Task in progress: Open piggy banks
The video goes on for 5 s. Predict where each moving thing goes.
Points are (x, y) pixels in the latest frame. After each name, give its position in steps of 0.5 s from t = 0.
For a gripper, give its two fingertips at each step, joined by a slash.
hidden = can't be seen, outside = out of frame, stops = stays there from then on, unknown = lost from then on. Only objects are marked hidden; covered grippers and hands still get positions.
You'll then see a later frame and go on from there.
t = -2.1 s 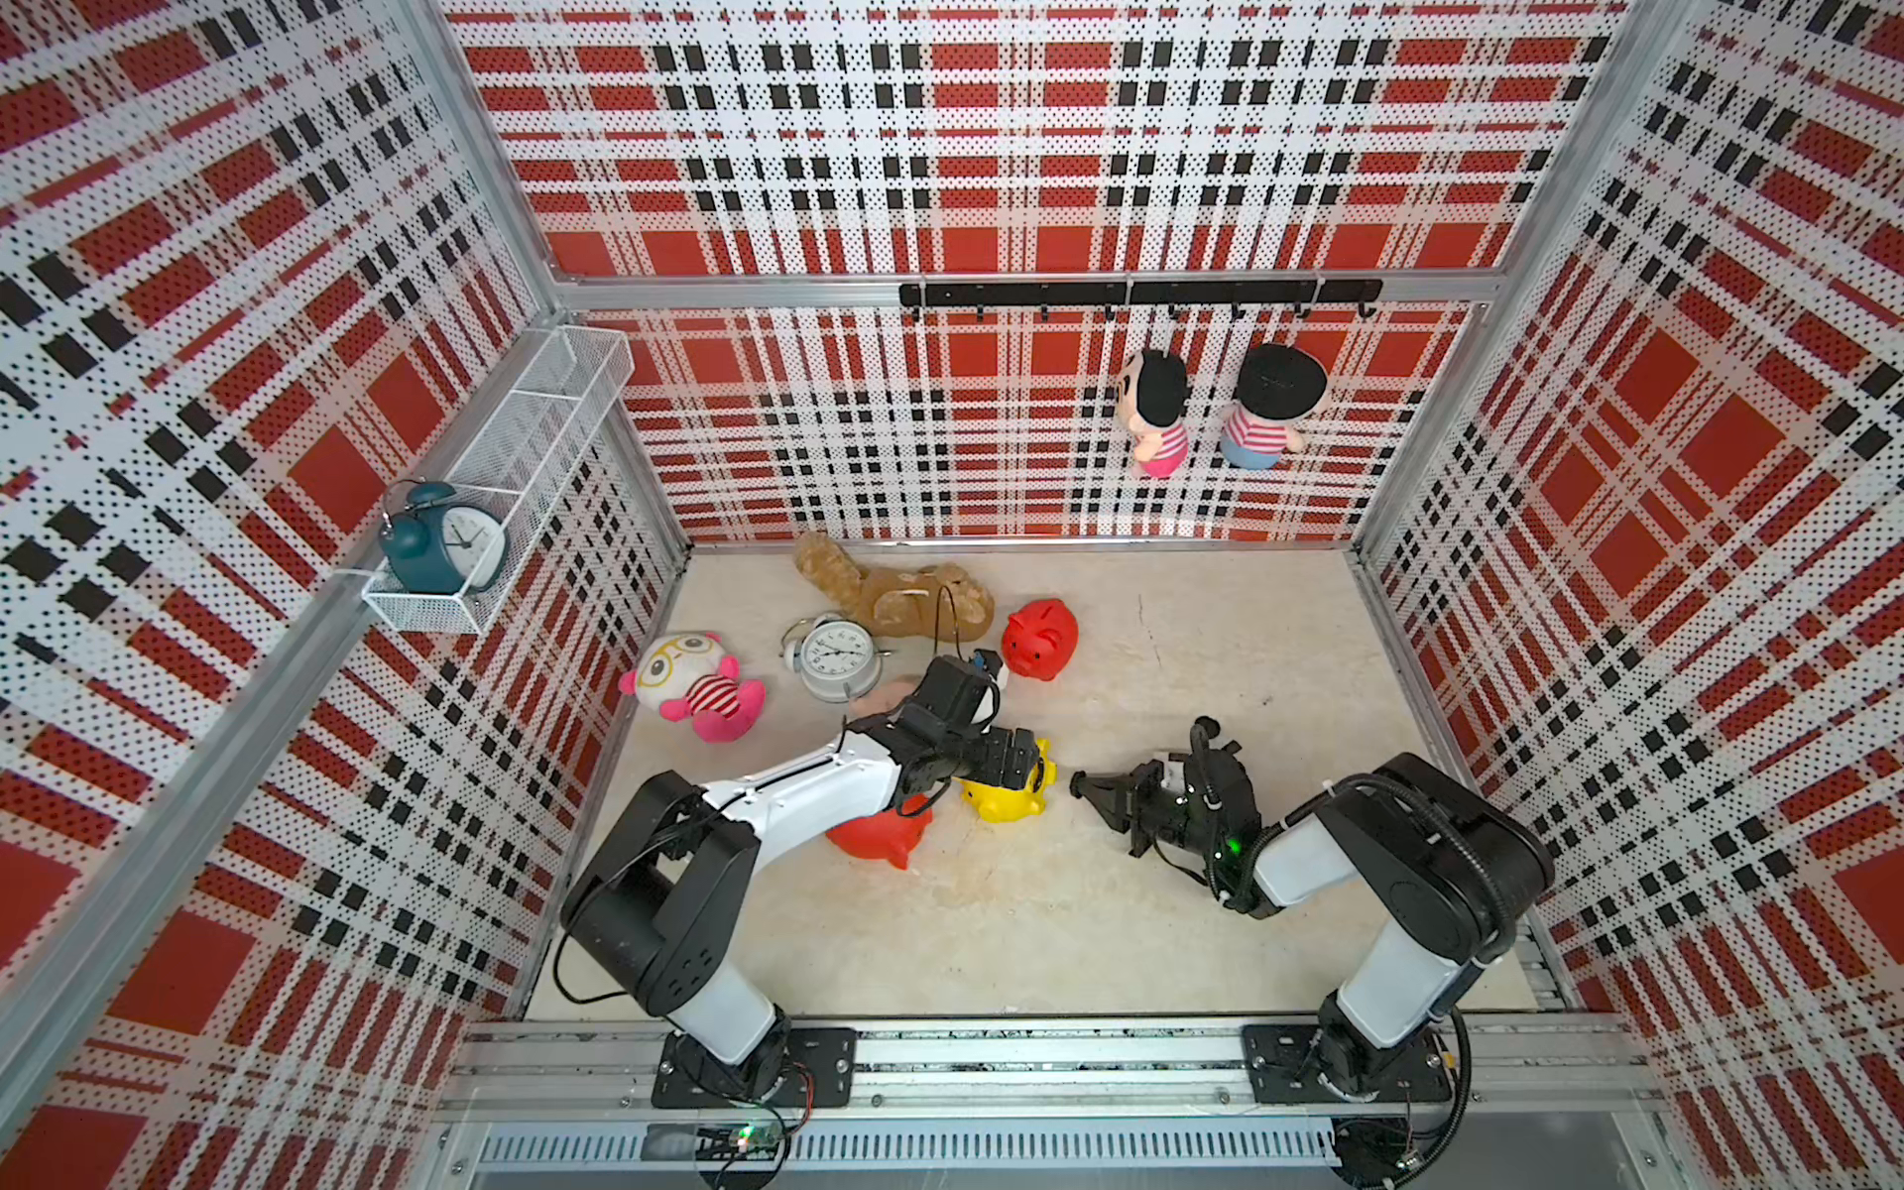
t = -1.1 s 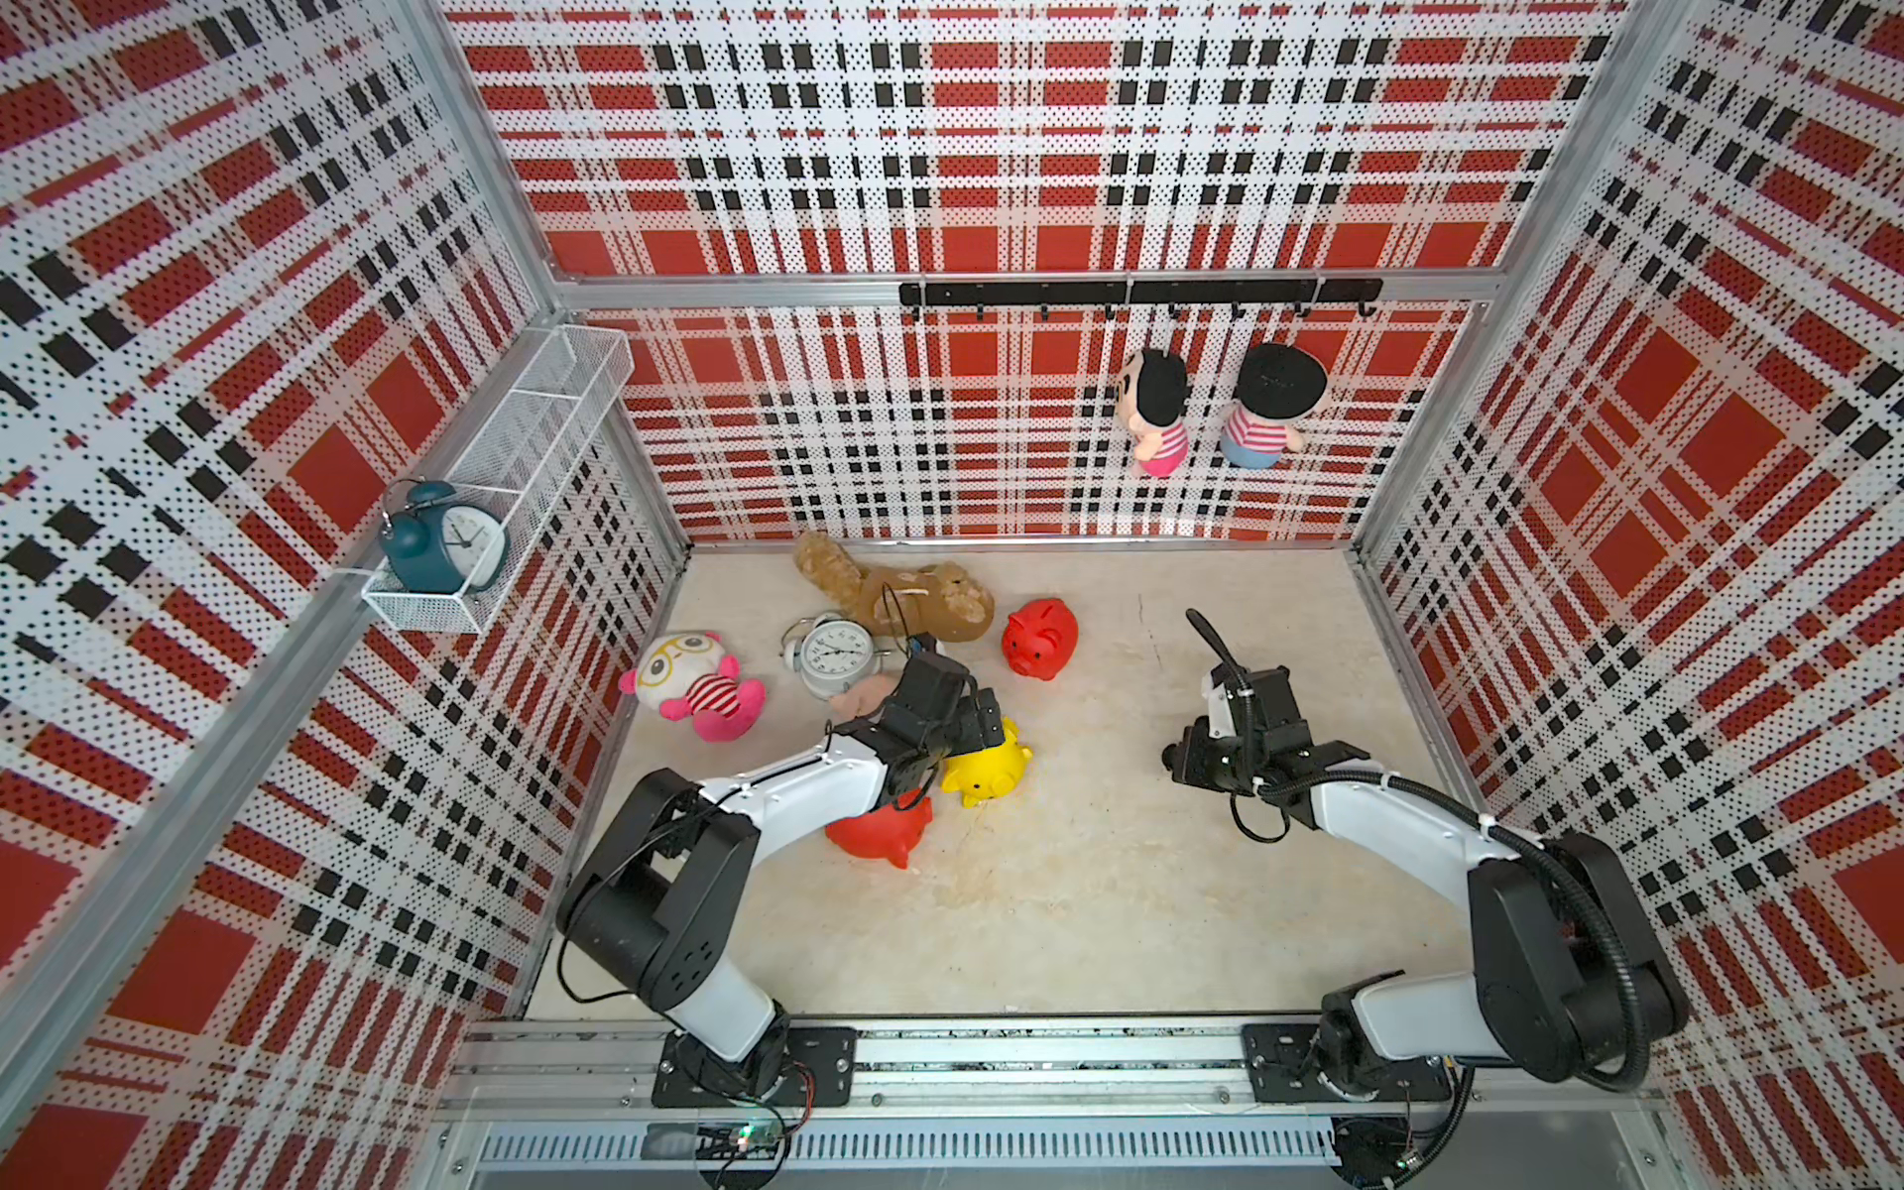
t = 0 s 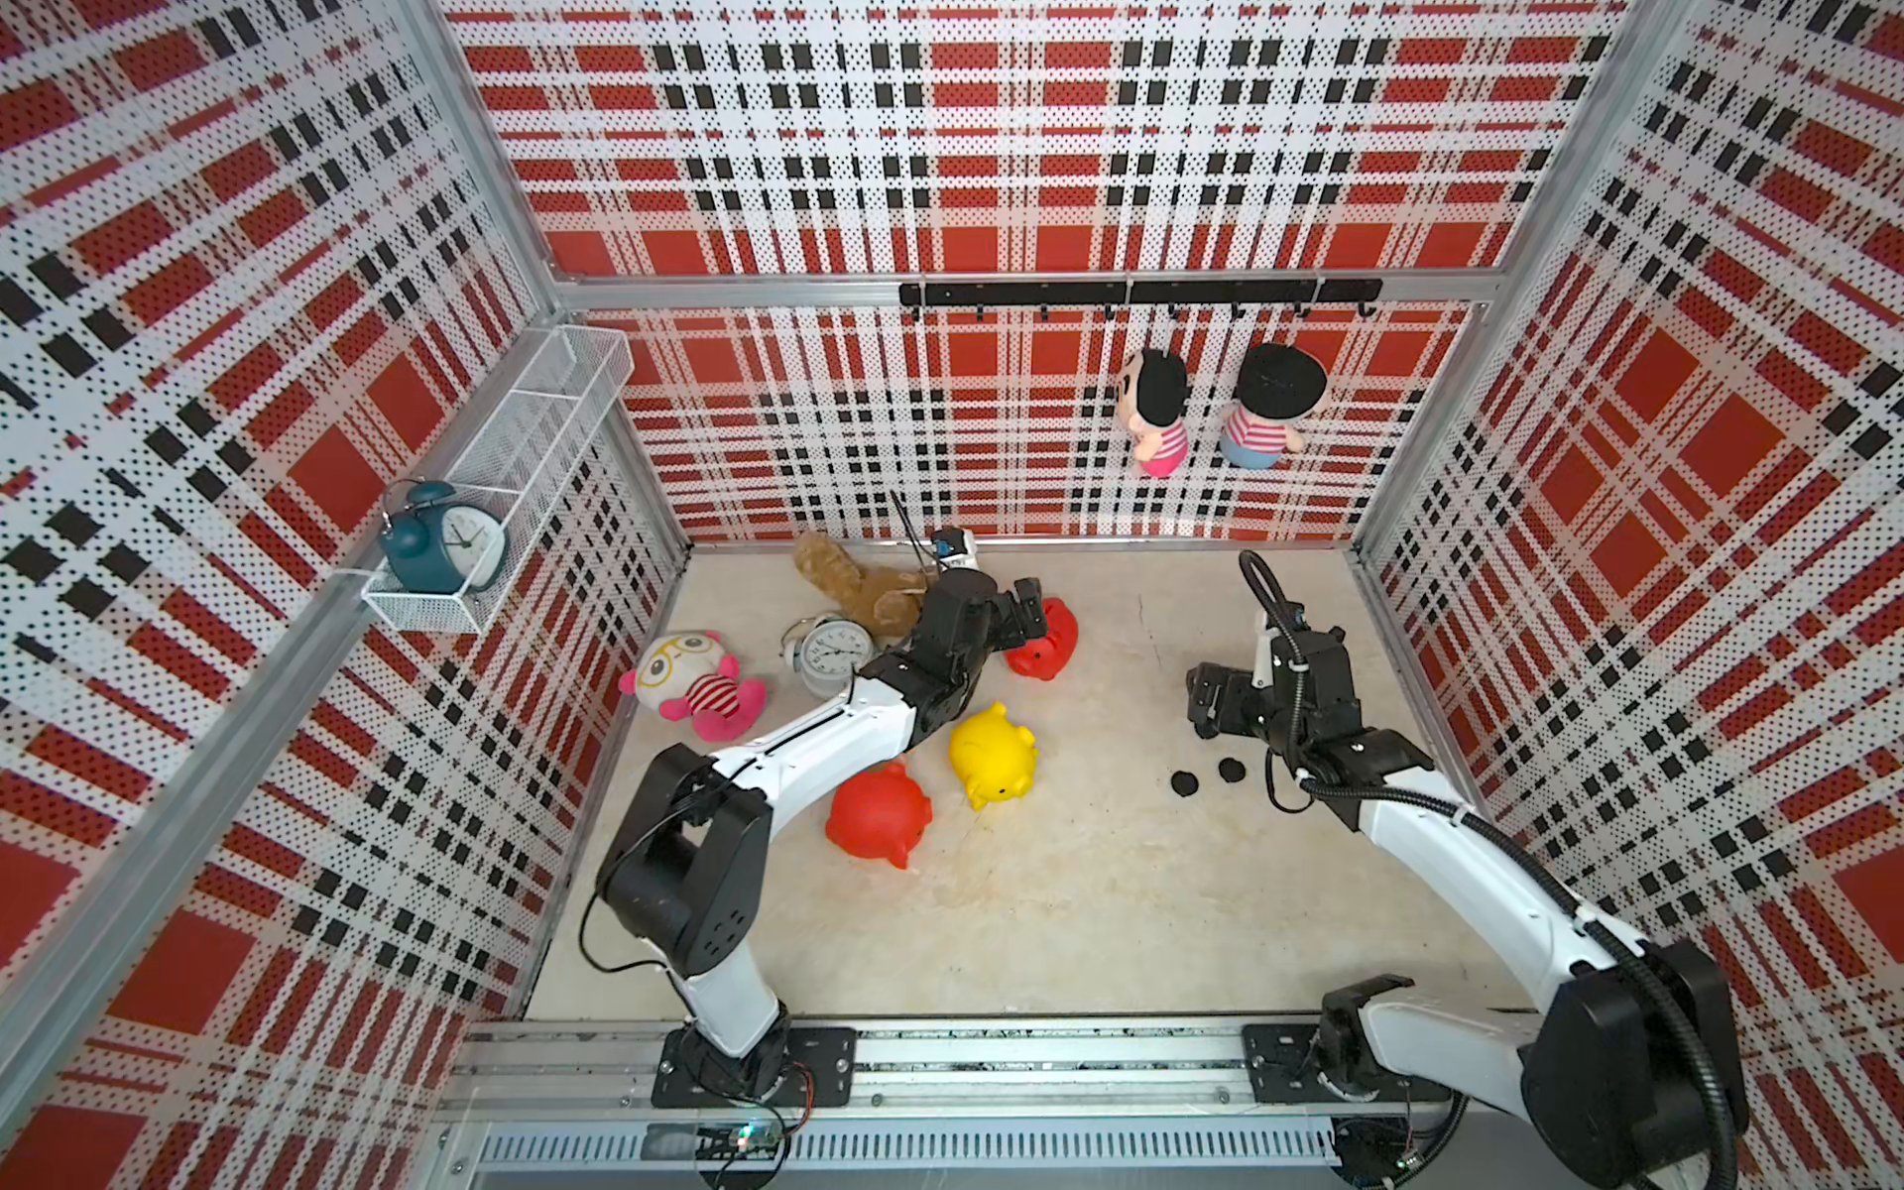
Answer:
yellow piggy bank: (994, 756) (994, 757) (994, 761) (989, 752) (988, 745) (935, 720) (924, 708) stops
red piggy bank: (1038, 637) (1045, 642) (1072, 662) (1127, 740) (1142, 754) (1119, 757) (1102, 763) (1092, 768) (1094, 768) (1047, 756) (1053, 765)
pink piggy bank: (881, 714) (881, 714) hidden (881, 714) (881, 716) (859, 707) (845, 705) stops
left gripper: (1041, 634)/(1035, 586) (1078, 617)/(1073, 570) (1104, 656)/(1104, 611) (1155, 740)/(1160, 693) (1135, 775)/(1129, 721) (1061, 765)/(1047, 716) (1072, 760)/(1061, 707) (1099, 763)/(1089, 705) (1091, 784)/(1077, 732) (1009, 794)/(1000, 744) (1009, 771)/(1006, 720)
right gripper: (1196, 732)/(1190, 675) (1201, 713)/(1195, 662) (1197, 731)/(1181, 678) (1196, 766)/(1183, 712) (1196, 776)/(1179, 725) (1165, 781)/(1145, 735) (1157, 781)/(1134, 733) (1157, 782)/(1131, 732) (1157, 795)/(1133, 747) (1154, 794)/(1128, 750) (1139, 771)/(1119, 729)

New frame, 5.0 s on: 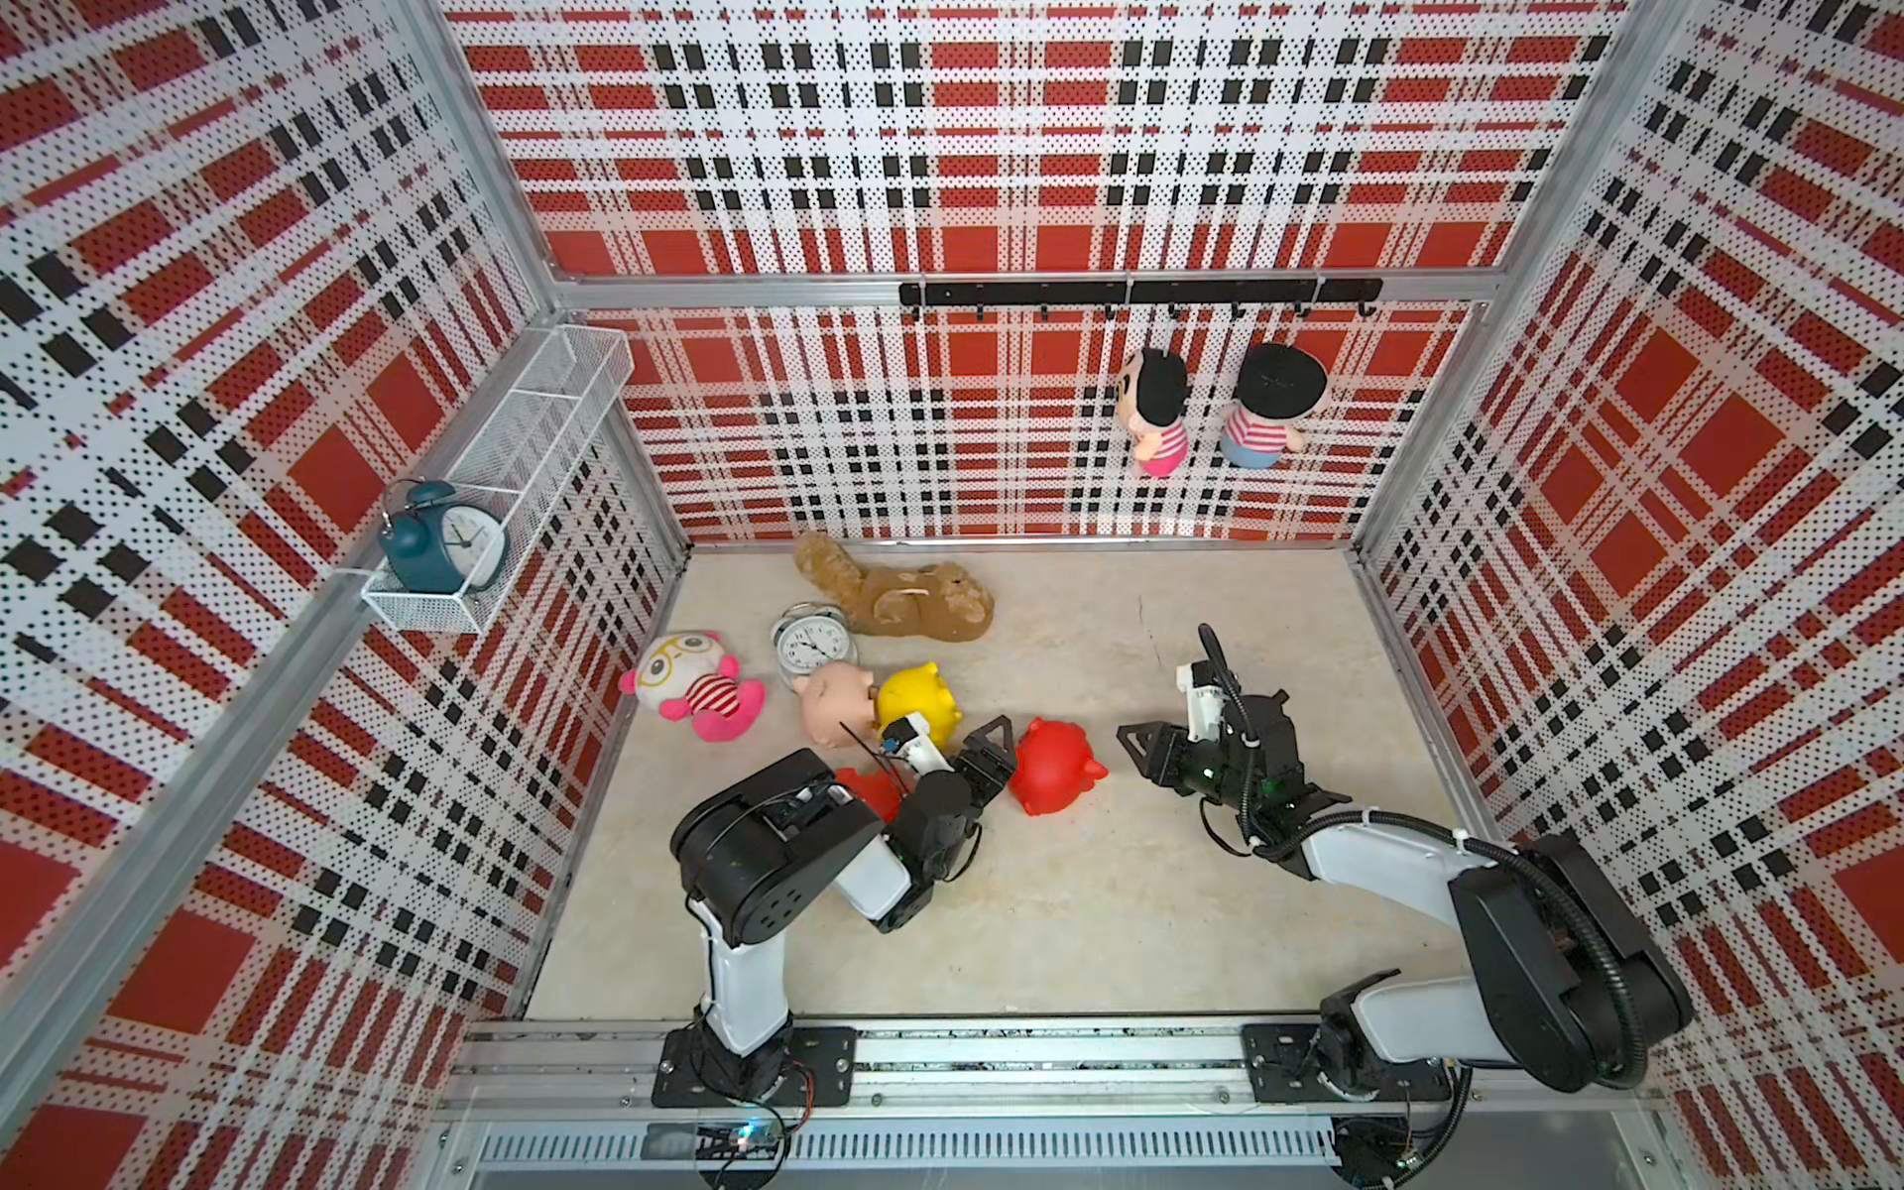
left gripper: (1009, 771)/(1006, 720) (1038, 753)/(1038, 699) (1065, 696)/(1062, 649) (1053, 663)/(1047, 619) (1038, 694)/(1029, 649) (1023, 725)/(1012, 678) (1009, 756)/(994, 708) (1026, 758)/(1018, 714) (1043, 761)/(1043, 720) (1052, 765)/(1056, 724) (1056, 770)/(1061, 726)
right gripper: (1139, 771)/(1119, 729) (1122, 782)/(1095, 747) (1133, 818)/(1104, 776) (1128, 726)/(1101, 684) (1112, 748)/(1091, 715) (1096, 770)/(1081, 746) (1080, 791)/(1071, 776) (1072, 799)/(1064, 785) (1065, 806)/(1056, 794) (1070, 806)/(1061, 794) (1083, 801)/(1074, 789)

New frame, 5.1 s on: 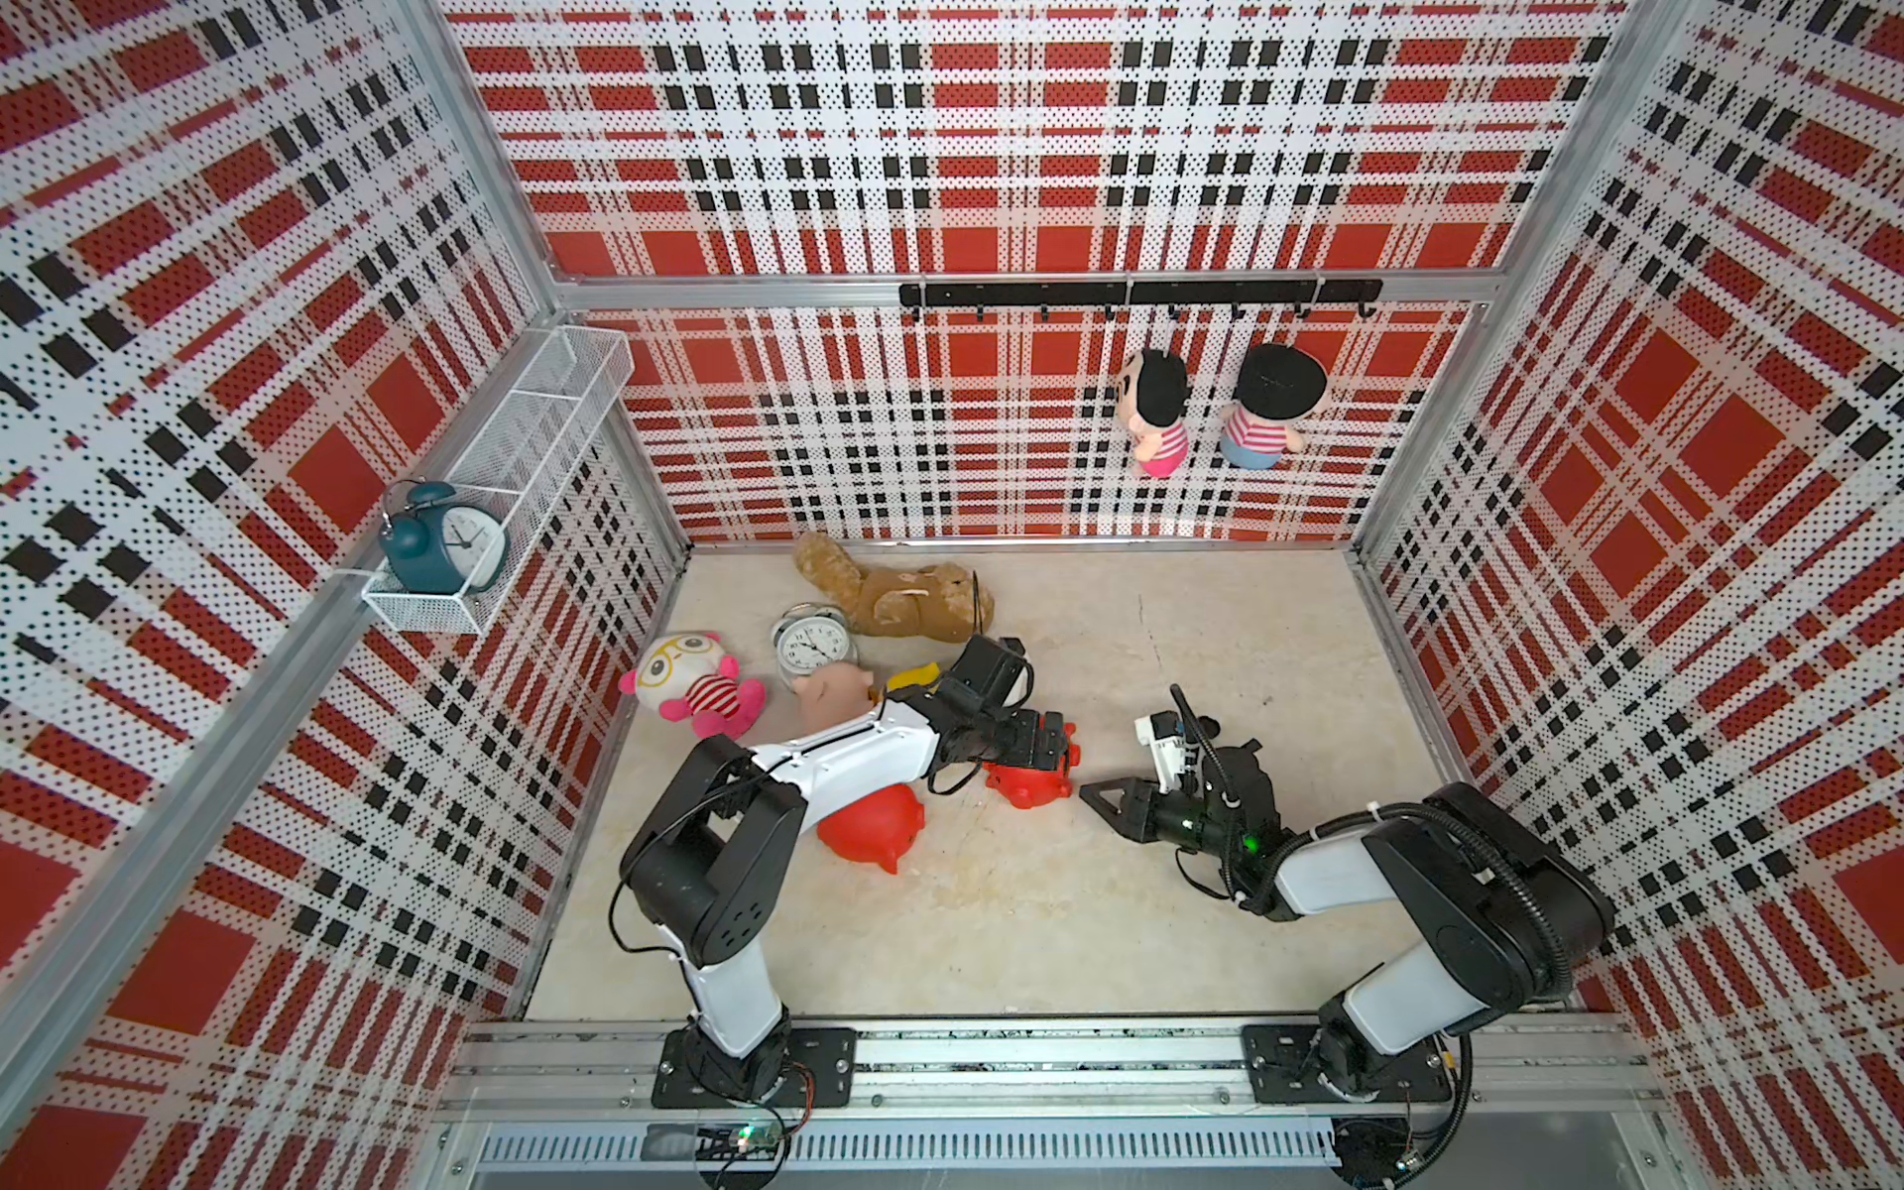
right gripper: (1086, 800)/(1077, 788) (1079, 785)/(1073, 765) (1073, 779)/(1069, 757) (1068, 776)/(1065, 756) (1062, 772)/(1061, 753) (1054, 773)/(1060, 756) (1048, 775)/(1062, 763) (1062, 762)/(1074, 745) (1076, 771)/(1080, 753) (1082, 787)/(1079, 772) (1064, 773)/(1065, 758)

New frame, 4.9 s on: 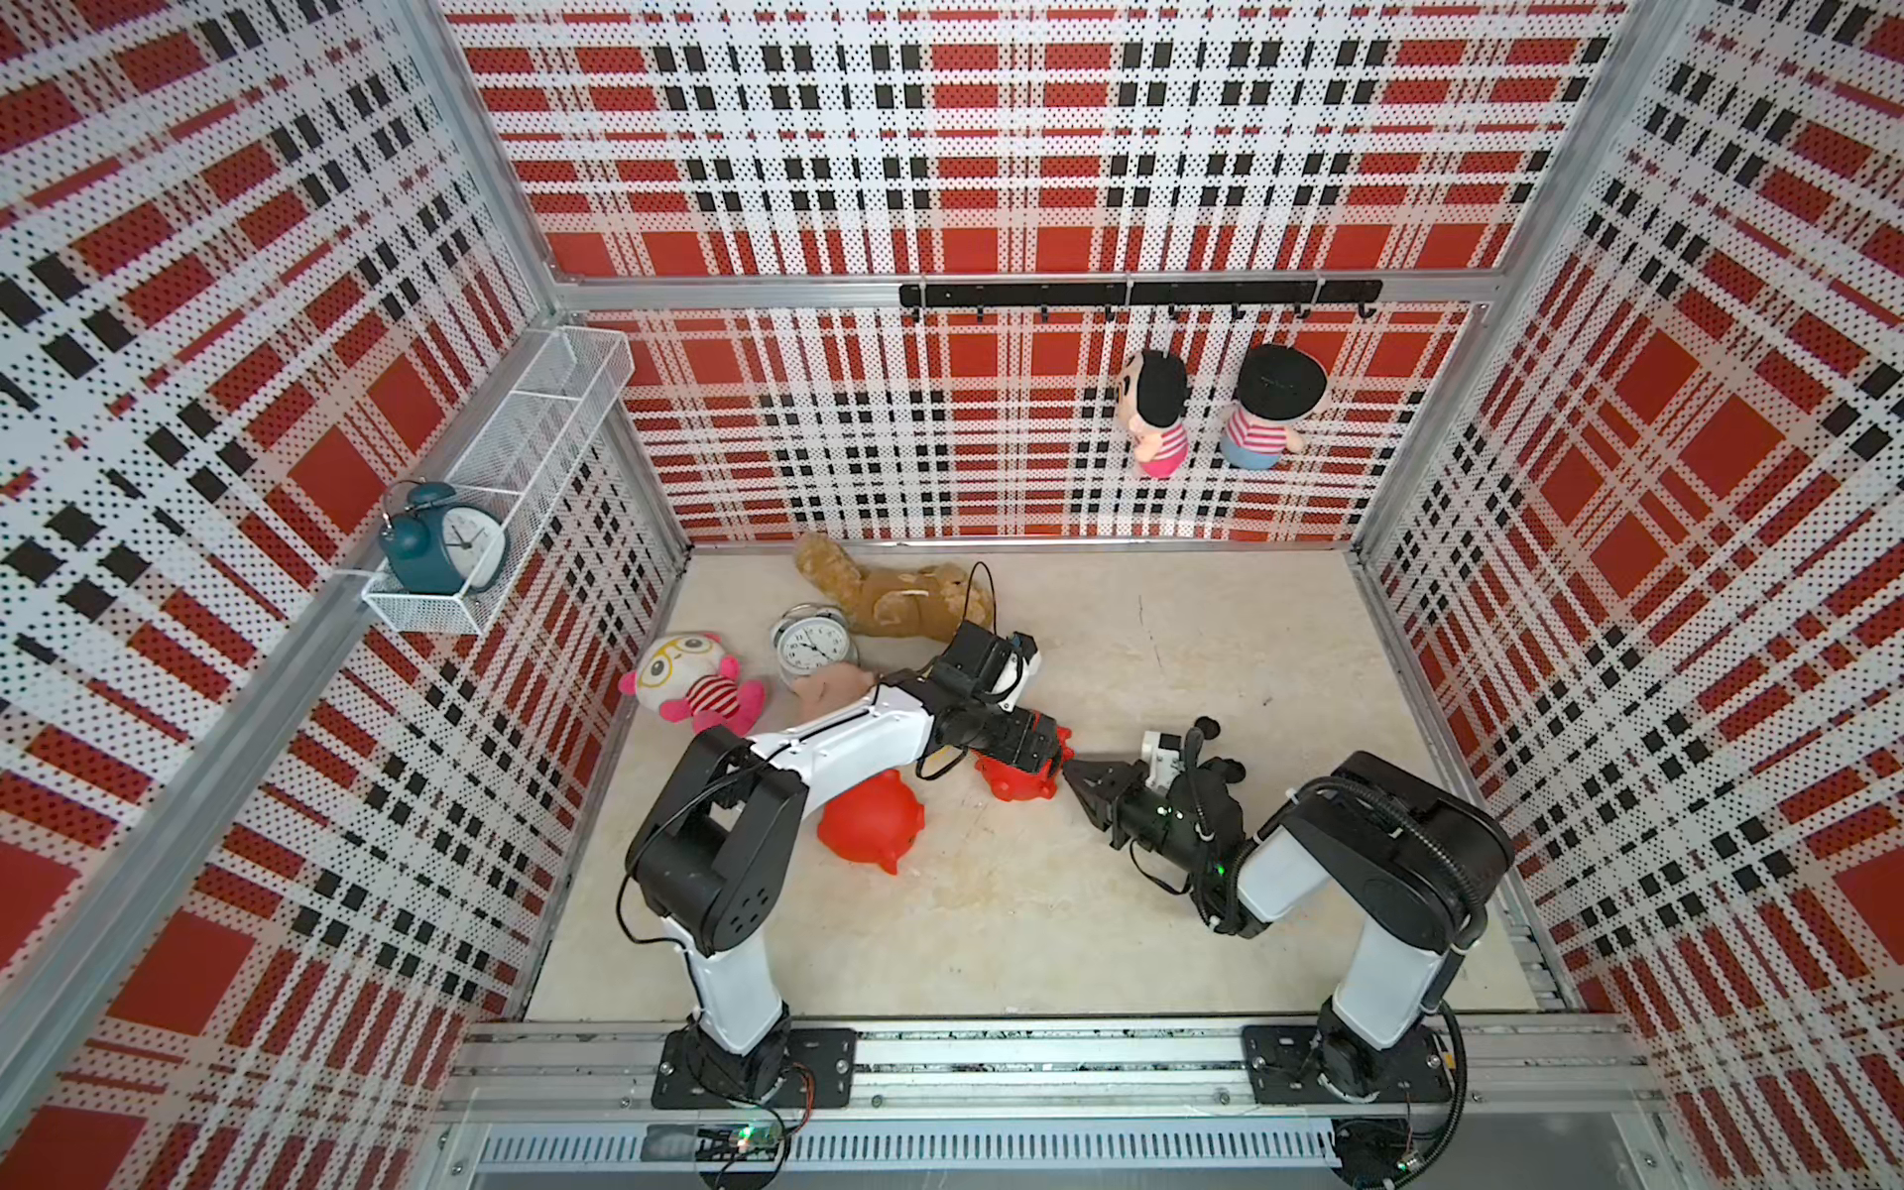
black round plug: (1059, 759) (1059, 759) (1059, 760) (1058, 762) (1055, 760) (1053, 756) (1050, 753) (1052, 749) (1078, 740) (1115, 731) (1153, 732)
left gripper: (1041, 771)/(1053, 723) (1041, 771)/(1053, 723) (1042, 772)/(1054, 724) (1043, 773)/(1055, 725) (1040, 770)/(1052, 722) (1035, 768)/(1047, 720) (1033, 765)/(1044, 717) (1032, 766)/(1044, 719) (1031, 768)/(1042, 720) (1025, 766)/(1034, 718) (989, 747)/(1000, 696)
right gripper: (1065, 773)/(1065, 759) (1060, 771)/(1062, 756) (1059, 772)/(1062, 754) (1057, 773)/(1061, 755) (1052, 769)/(1058, 751) (1050, 765)/(1056, 747) (1050, 762)/(1053, 744) (1054, 758)/(1055, 742) (1081, 749)/(1082, 733) (1117, 741)/(1120, 723) (1150, 744)/(1153, 723)

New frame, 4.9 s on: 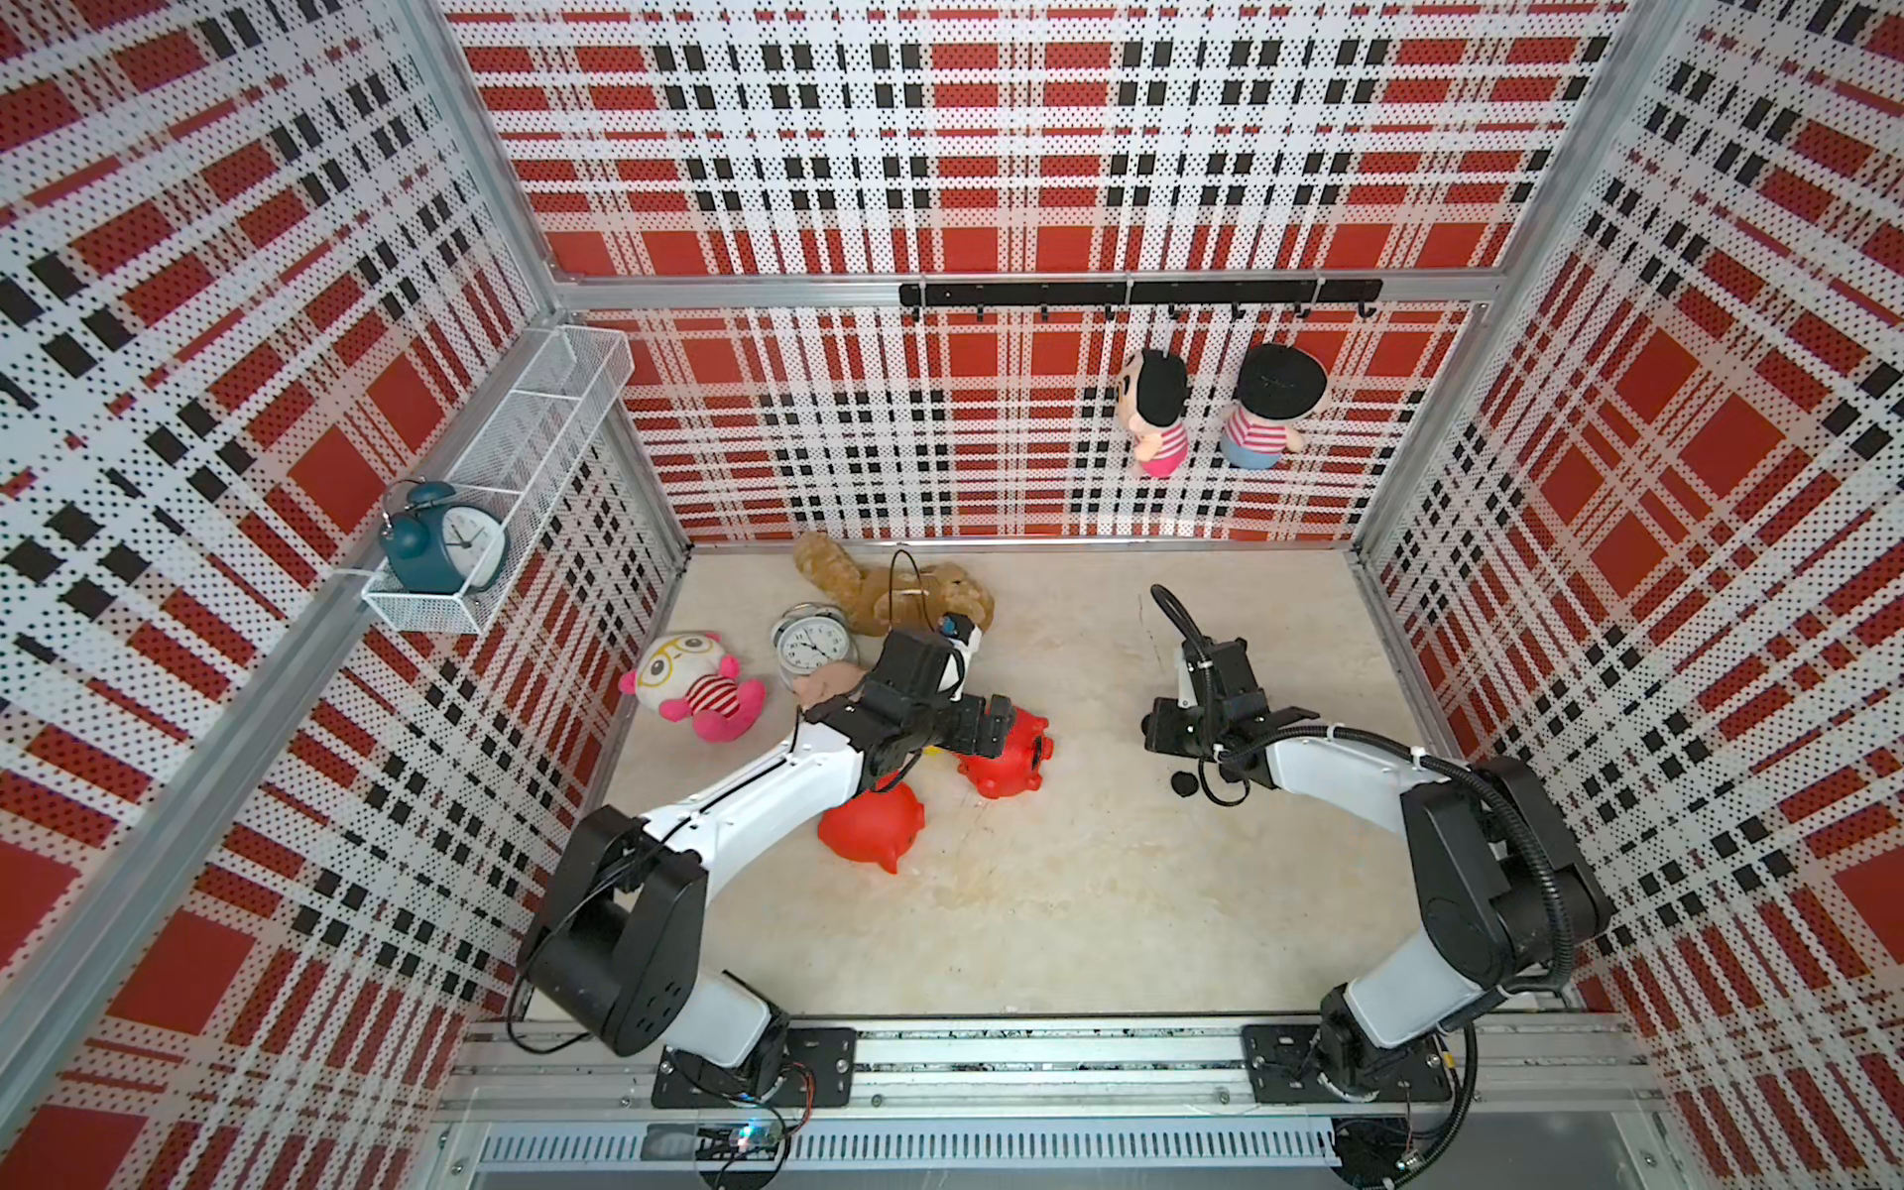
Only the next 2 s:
left gripper: (997, 753)/(1009, 702) (944, 717)/(949, 663) (896, 711)/(895, 654) (838, 738)/(820, 679) (833, 756)/(815, 696)
right gripper: (1148, 741)/(1151, 720) (1168, 754)/(1172, 732) (1211, 743)/(1220, 712) (1255, 768)/(1267, 719) (1238, 738)/(1252, 684)

